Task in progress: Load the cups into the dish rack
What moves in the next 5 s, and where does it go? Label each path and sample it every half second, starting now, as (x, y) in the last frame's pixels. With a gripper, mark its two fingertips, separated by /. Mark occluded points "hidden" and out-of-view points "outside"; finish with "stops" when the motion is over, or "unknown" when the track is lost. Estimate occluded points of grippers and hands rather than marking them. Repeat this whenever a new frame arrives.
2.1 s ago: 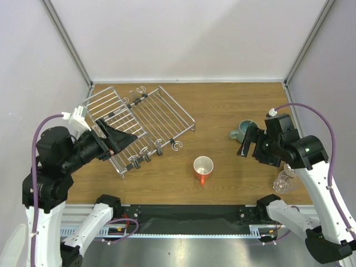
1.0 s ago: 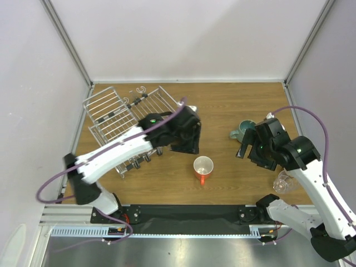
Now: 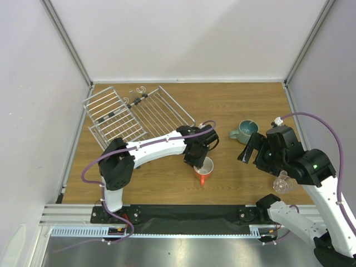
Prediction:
orange mug: (203, 169) (208, 151) (202, 123) (193, 111) (188, 111) (181, 105) (175, 93) (159, 99) (158, 111) (157, 117) hidden
robot's left gripper: (193, 166)/(198, 168) (197, 161)/(197, 161) (184, 111)/(184, 110) (186, 111)/(186, 111) (181, 113)/(181, 113) (156, 123)/(166, 118) (124, 140)/(136, 138) (114, 148)/(126, 144) (115, 148)/(127, 144) stops
robot's right gripper: (239, 157)/(259, 166) (233, 161)/(252, 169) (217, 141)/(225, 146) (188, 132)/(191, 136) (182, 127)/(182, 128) (177, 120)/(178, 121) (175, 103)/(177, 103) (162, 107)/(165, 106) (163, 119)/(165, 118) (162, 126)/(164, 126) (158, 128)/(166, 124)

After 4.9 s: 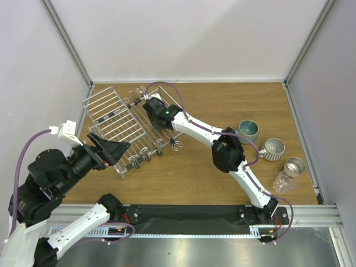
orange mug: hidden hidden (158, 117) (157, 117) (153, 118) (146, 119) (142, 119) stops
robot's left gripper: (117, 147)/(129, 142) (118, 148)/(131, 143) (120, 148)/(133, 144) (121, 149)/(134, 145) (121, 149)/(134, 145) (123, 148)/(136, 144) (125, 148)/(138, 143) (131, 147)/(145, 142) (149, 142)/(164, 140) (156, 145)/(171, 144) (159, 146)/(173, 145)
robot's right gripper: (159, 127)/(165, 124) (159, 127)/(169, 123) (171, 110)/(171, 110) (169, 114)/(169, 114) (163, 116)/(163, 116) (156, 122)/(156, 122) (147, 127)/(147, 127) (177, 116)/(179, 115) (242, 109)/(254, 113) (252, 124)/(263, 129) (252, 128)/(260, 132)

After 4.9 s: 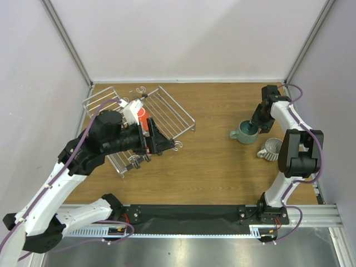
teal green mug: (246, 132) (239, 133) (225, 143) (213, 165) (212, 170) (212, 170) (212, 168) (212, 164) (211, 161) (207, 135) (202, 110)
robot's left gripper: (159, 146)/(173, 145) (160, 145)/(176, 144) (168, 146)/(185, 145) (169, 153)/(184, 151) (171, 156)/(185, 154) (175, 158)/(188, 156) (193, 155)/(208, 158) (195, 162)/(206, 165) (200, 161)/(200, 161) (201, 112)/(201, 112) (203, 113)/(203, 113)
robot's right gripper: (252, 128)/(260, 132) (256, 131)/(256, 131) (232, 140)/(232, 140) (225, 161)/(225, 161) (223, 164)/(225, 164) (217, 159)/(229, 157) (240, 151)/(252, 154) (241, 158)/(253, 161) (240, 158)/(253, 162) (219, 137)/(229, 141) (200, 129)/(203, 130)

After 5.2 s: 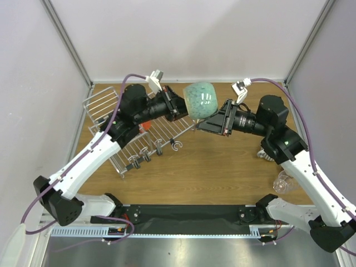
teal green mug: (200, 102) (181, 97) (162, 93) (155, 101) (154, 104) stops
robot's left gripper: (197, 108)/(198, 107) (150, 114)/(163, 107) (116, 133)/(131, 129) (116, 140)/(132, 136) (118, 144)/(134, 140) (118, 145)/(134, 141) (127, 144)/(143, 140) (146, 143)/(162, 140) (174, 144)/(191, 144) (172, 144)/(189, 146) (170, 146)/(187, 148)
robot's right gripper: (197, 125)/(198, 125) (185, 105)/(188, 106) (167, 106)/(170, 105) (160, 117)/(163, 115) (160, 120)/(163, 119) (153, 114)/(163, 110) (161, 102)/(175, 99) (245, 111)/(258, 115) (281, 135)/(290, 141) (283, 146)/(288, 151) (280, 150)/(284, 153)

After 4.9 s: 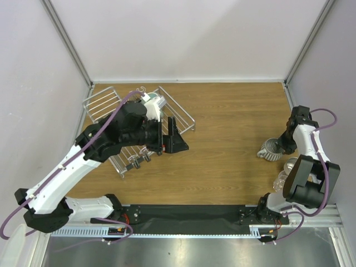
grey striped mug: (272, 150) (270, 148) (260, 144) (233, 139) (213, 154) (215, 164) (213, 169) (212, 171) (212, 171) (214, 169) (213, 149)
robot's left gripper: (170, 145)/(187, 147) (168, 148)/(185, 150) (168, 150)/(187, 150) (181, 145)/(199, 145) (191, 148)/(207, 147) (166, 170)/(181, 169) (165, 163)/(180, 162) (176, 166)/(189, 164) (192, 169)/(207, 169) (202, 171)/(207, 171) (207, 149)/(207, 149)
robot's right gripper: (280, 149)/(284, 153) (279, 151)/(281, 153) (270, 147)/(272, 148) (241, 139)/(242, 139) (224, 151)/(225, 151) (227, 162)/(228, 162) (224, 166)/(225, 166) (216, 162)/(229, 161) (235, 152)/(248, 157) (233, 160)/(244, 166) (224, 151)/(235, 157)

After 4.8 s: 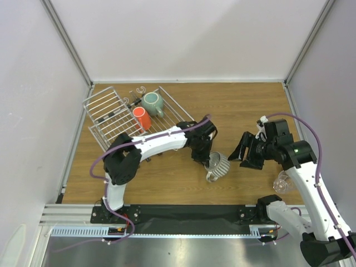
teal green mug: (153, 105) hidden (153, 105) (153, 105) (153, 105) (153, 105) (152, 105) (149, 104) (145, 105) stops
grey striped mug: (217, 166) (206, 115) (189, 110) (183, 96) (177, 99) (173, 109) (171, 113) (166, 111) (165, 109) stops
robot's left gripper: (207, 165)/(207, 165) (202, 120)/(202, 120) (189, 121)/(193, 116) (148, 141)/(161, 133) (126, 148)/(141, 141) (129, 143)/(146, 138) (126, 143)/(144, 139) (126, 144)/(144, 140) (128, 143)/(146, 140) (133, 142)/(151, 139) (148, 140)/(165, 138)
robot's right gripper: (229, 159)/(240, 164) (210, 136)/(217, 140) (189, 131)/(190, 132) (181, 108)/(183, 110) (176, 114)/(179, 114) (176, 123)/(179, 122) (176, 128)/(179, 127) (171, 125)/(173, 124) (168, 121)/(172, 120) (162, 117)/(174, 114) (217, 118)/(226, 119)

